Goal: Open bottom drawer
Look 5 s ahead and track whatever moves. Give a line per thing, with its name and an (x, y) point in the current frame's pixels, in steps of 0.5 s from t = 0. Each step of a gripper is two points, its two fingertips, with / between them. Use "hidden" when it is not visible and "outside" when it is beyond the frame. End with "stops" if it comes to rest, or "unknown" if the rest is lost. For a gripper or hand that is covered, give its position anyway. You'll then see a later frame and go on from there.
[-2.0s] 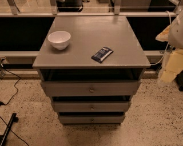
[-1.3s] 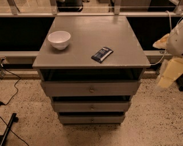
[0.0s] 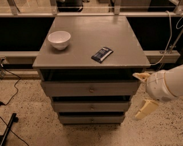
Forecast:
white robot gripper with yellow fingers: (133, 75)/(134, 119) (129, 83)/(130, 128) (127, 96)/(127, 137) (121, 99)/(122, 138) (112, 111)/(116, 145) (109, 117)/(115, 145) (110, 117)/(115, 145) (115, 117)/(118, 144) (116, 115)/(118, 141) (117, 114)/(118, 138) (117, 113)/(117, 135)

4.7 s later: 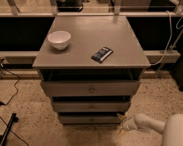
gray wooden drawer with round knob: (92, 117) (92, 117) (92, 118) (92, 118) (92, 118) (92, 121) (92, 122) stops
white robot gripper with yellow fingers: (117, 113)/(118, 137) (117, 112)/(116, 134) (115, 113)/(114, 130) (113, 113)/(112, 127) (111, 114)/(110, 123) (111, 120)/(110, 126) (110, 119)/(110, 129) (110, 115)/(110, 133) (111, 115)/(111, 135) (111, 118)/(111, 134) (112, 121)/(111, 133)

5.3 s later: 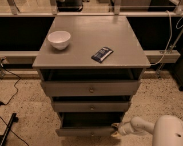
gray wooden drawer with round knob: (92, 125) (92, 126) (92, 127) (92, 127) (92, 127) (92, 127) (92, 127) (92, 127) (92, 127) (92, 128) (92, 129)
white robot gripper with yellow fingers: (112, 125)/(111, 135) (112, 126)/(112, 141) (112, 120)/(114, 145) (110, 118)/(113, 143) (107, 115)/(113, 141) (109, 118)/(112, 134) (109, 122)/(110, 125) (110, 124)/(111, 125) (112, 125)/(112, 127) (113, 128)/(114, 130) (115, 132)/(115, 134)

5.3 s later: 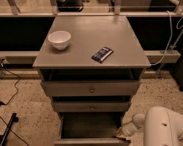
gray wooden drawer with round knob: (92, 130) (92, 131) (92, 132) (92, 132) (92, 132) (92, 132) (92, 133) (92, 135) stops
white robot gripper with yellow fingers: (116, 134)/(116, 136) (116, 135)/(116, 137) (116, 136)/(116, 137) (112, 133)/(113, 134) (111, 134)/(111, 136) (110, 136)/(111, 138) (110, 139)/(111, 141) (111, 142)/(111, 143) (113, 141)/(114, 143) (115, 140)/(116, 142) (116, 139)/(117, 141)

